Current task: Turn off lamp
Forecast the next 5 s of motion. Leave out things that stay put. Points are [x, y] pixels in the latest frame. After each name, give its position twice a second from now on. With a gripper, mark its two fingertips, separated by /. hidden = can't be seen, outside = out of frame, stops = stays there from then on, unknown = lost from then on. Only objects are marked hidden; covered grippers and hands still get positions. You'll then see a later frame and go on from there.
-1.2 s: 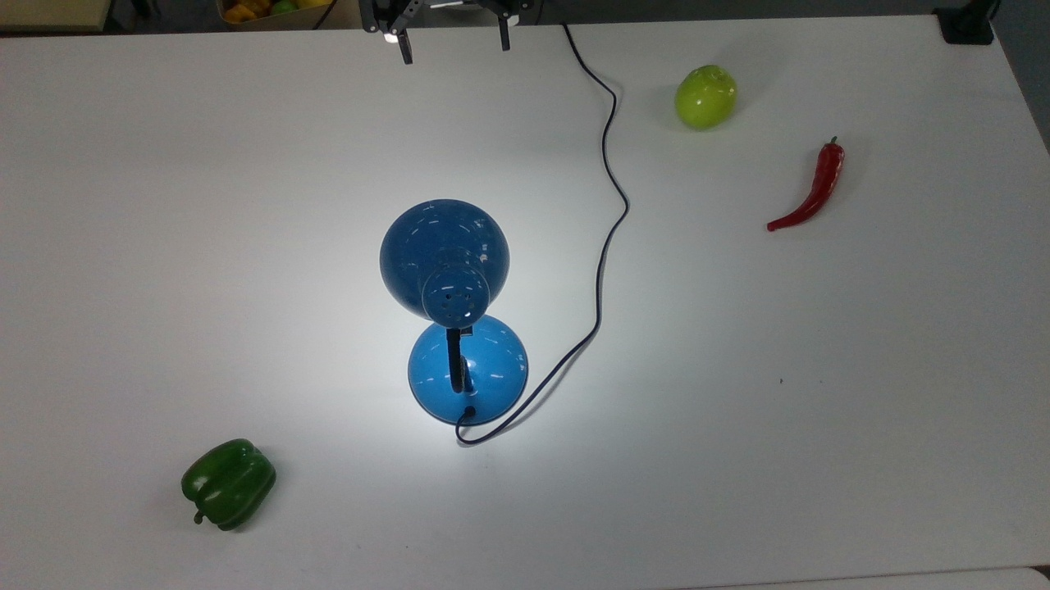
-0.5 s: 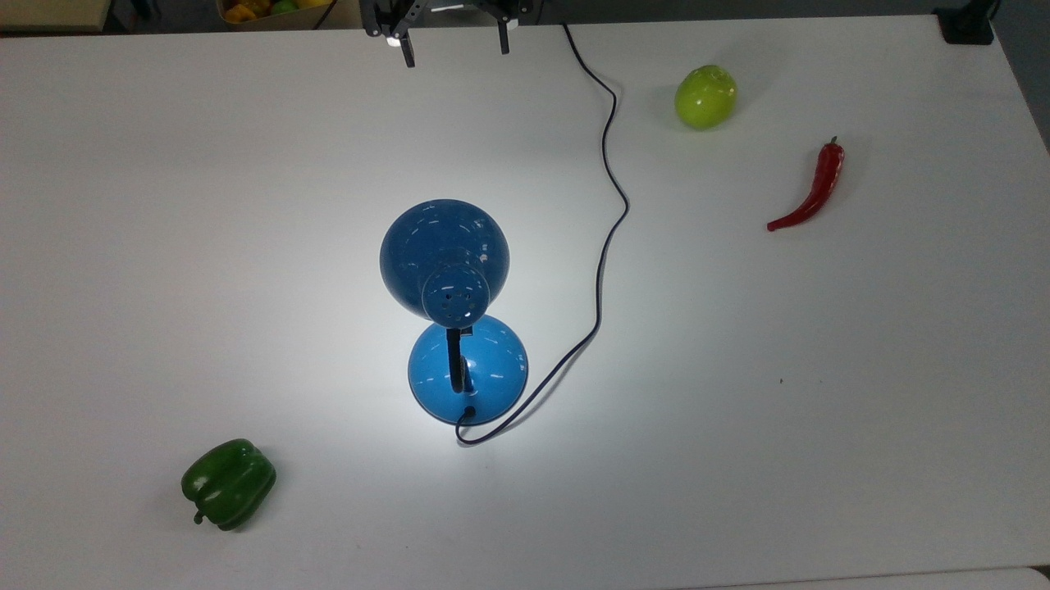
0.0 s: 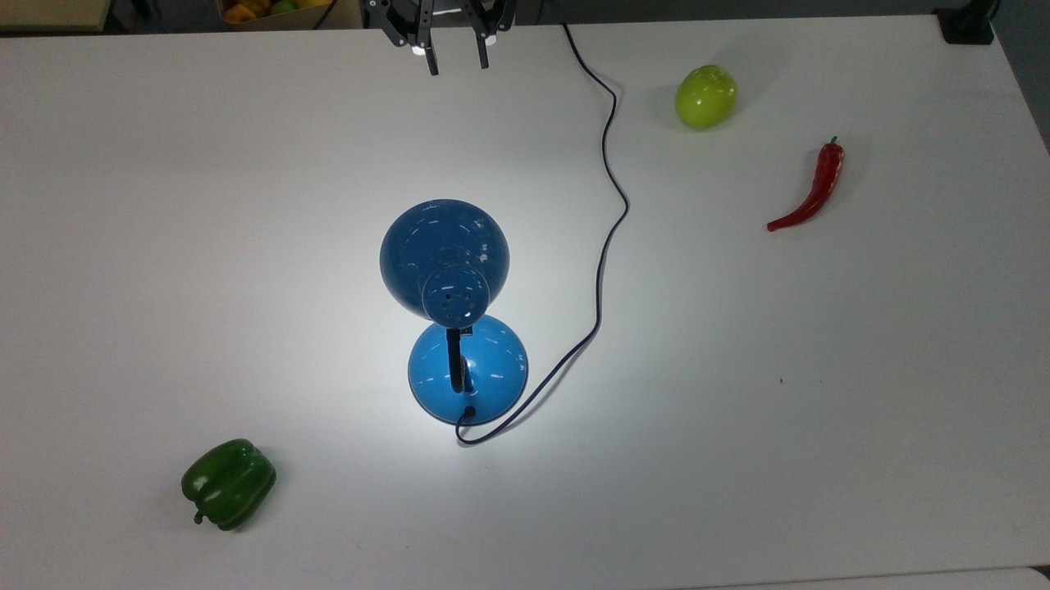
black two-finger robot gripper: [435, 74]/[484, 67] [451, 77]/[469, 75] [462, 90]/[469, 90] [477, 128]/[484, 128] [492, 179]/[498, 179] [491, 215]/[497, 215] [482, 252]/[488, 252] [471, 280]/[478, 280] [460, 300]/[467, 300] [459, 316]/[466, 316] [460, 322]/[467, 322]

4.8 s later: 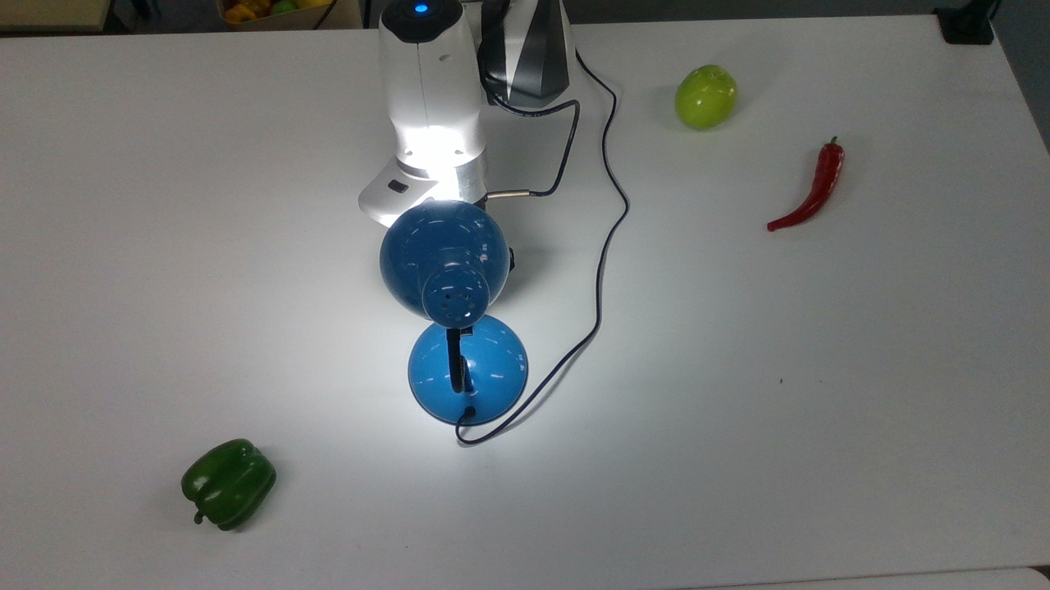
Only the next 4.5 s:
black two-finger robot gripper: [459, 320]/[466, 320] [461, 325]/[468, 325] [461, 325]/[468, 325] [461, 325]/[468, 325] [461, 322]/[468, 322] [452, 280]/[468, 280] [432, 194]/[472, 189] [378, 105]/[465, 101] [367, 53]/[463, 57] [372, 48]/[471, 49]

